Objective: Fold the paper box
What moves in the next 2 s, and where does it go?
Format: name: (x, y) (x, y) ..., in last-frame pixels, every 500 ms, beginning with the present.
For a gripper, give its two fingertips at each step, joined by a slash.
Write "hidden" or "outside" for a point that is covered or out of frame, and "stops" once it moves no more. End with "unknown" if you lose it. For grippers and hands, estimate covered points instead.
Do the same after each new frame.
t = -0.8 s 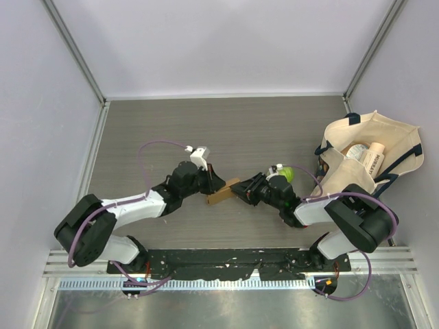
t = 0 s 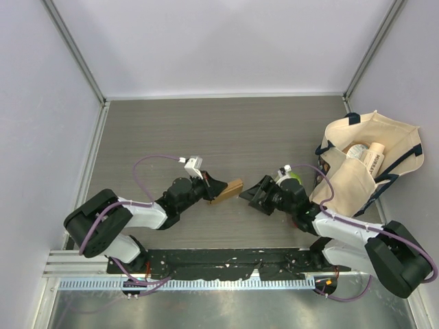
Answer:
brown paper box: (226, 191) (226, 191) (225, 190) (214, 188) (204, 186)
green toy vegetable: (292, 181) (292, 181) (293, 182) hidden (294, 191)
robot's left gripper: (226, 185)/(226, 185) (225, 184)/(226, 184) (225, 184)/(225, 184) (216, 186)/(225, 187) (181, 185)/(189, 182)
robot's right gripper: (241, 194)/(250, 202) (232, 185)/(240, 193) (232, 185)/(235, 189) (232, 191)/(234, 194) (227, 180)/(234, 182)

